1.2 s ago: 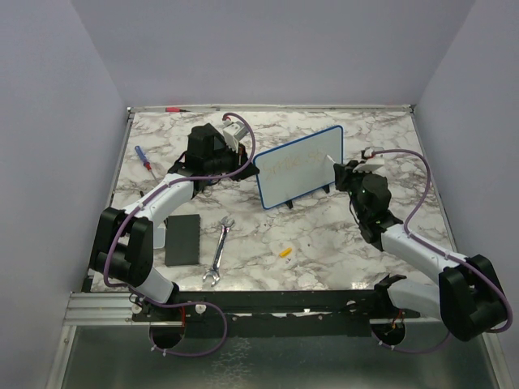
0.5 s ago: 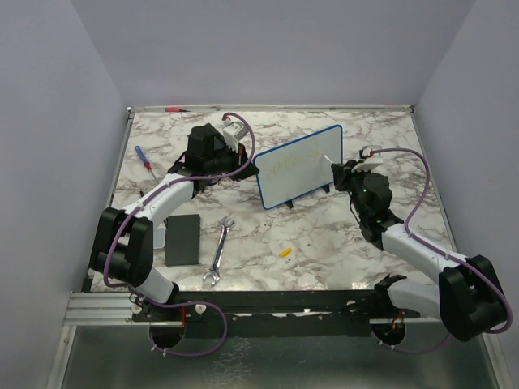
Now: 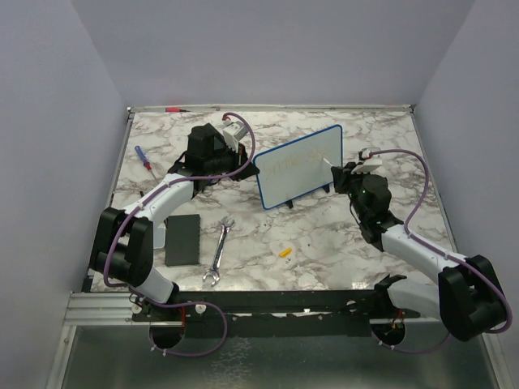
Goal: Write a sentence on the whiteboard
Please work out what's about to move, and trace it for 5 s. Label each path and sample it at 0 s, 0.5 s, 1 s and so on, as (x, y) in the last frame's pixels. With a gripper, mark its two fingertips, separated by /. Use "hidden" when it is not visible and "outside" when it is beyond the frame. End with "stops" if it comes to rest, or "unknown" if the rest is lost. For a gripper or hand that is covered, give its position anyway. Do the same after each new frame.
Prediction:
robot's right gripper: (334, 167)/(335, 167) (337, 167)/(338, 167) (337, 162)/(339, 162) (337, 163)/(338, 163) (338, 165)/(339, 165) (341, 165)/(342, 165) (345, 159)/(346, 160) (342, 161)/(343, 161) stops

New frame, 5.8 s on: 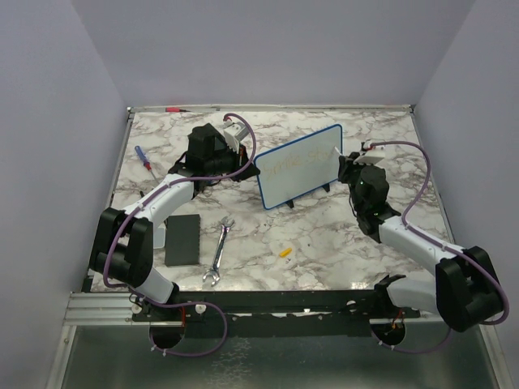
white marker: (341, 156) (341, 156) (338, 166) (336, 168) (335, 171) (337, 174) (329, 182) (303, 197) (289, 191) (286, 196) (285, 204)
robot's right gripper: (344, 156)/(345, 156) (343, 157)/(344, 157) (339, 166)/(340, 167) (337, 168)/(339, 168) (336, 172)/(338, 172) (341, 173)/(343, 173) (332, 183)/(334, 183) (306, 198)/(307, 197) (291, 190)/(292, 190) (288, 188)/(289, 188) (288, 205)/(289, 205)

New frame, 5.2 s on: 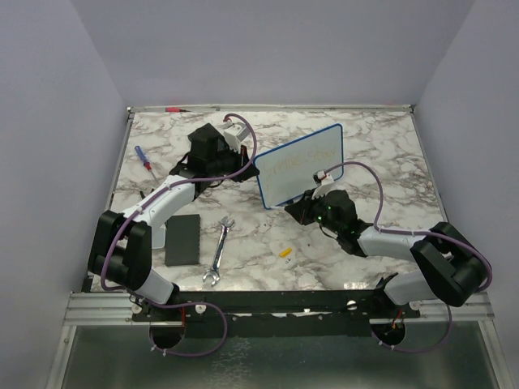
white marker: (285, 207) (286, 202) (288, 201) (291, 201) (295, 198) (296, 197) (291, 199) (294, 199) (297, 197) (297, 193) (300, 190)
robot's right gripper: (288, 206)/(289, 205) (290, 199)/(291, 199) (292, 197)/(293, 196) (295, 205)/(296, 205) (300, 195)/(301, 195) (299, 194)/(300, 194) (294, 198)/(295, 197) (299, 198)/(301, 198) (301, 196)/(303, 196) (300, 192)/(301, 192) (298, 191)/(299, 191)

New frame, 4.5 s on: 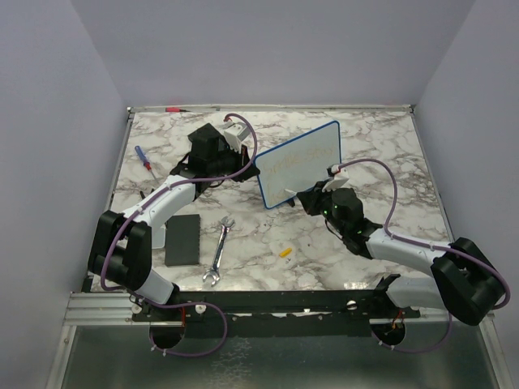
robot's right gripper: (300, 192)/(301, 192) (298, 192)/(299, 191) (303, 185)/(304, 185) (306, 188)/(308, 188) (304, 188)/(306, 188) (304, 191)/(306, 191) (306, 202)/(307, 202) (304, 201)/(305, 201) (304, 199)/(305, 199) (304, 198)/(306, 198) (303, 191)/(304, 191)

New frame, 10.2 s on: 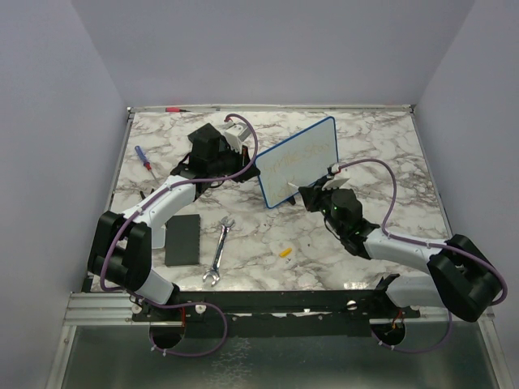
white marker: (298, 188) (300, 184) (300, 182) (299, 181) (300, 181) (300, 181) (299, 181) (301, 181) (303, 179) (305, 178) (311, 177)
robot's right gripper: (301, 187)/(302, 187) (303, 183)/(304, 182) (301, 182)/(302, 182) (304, 180)/(306, 180) (305, 179)/(307, 179) (301, 180)/(302, 180) (300, 181)/(301, 181) (304, 179)/(306, 179) (306, 178)/(308, 178) (307, 179)/(308, 179) (313, 175)/(314, 175)

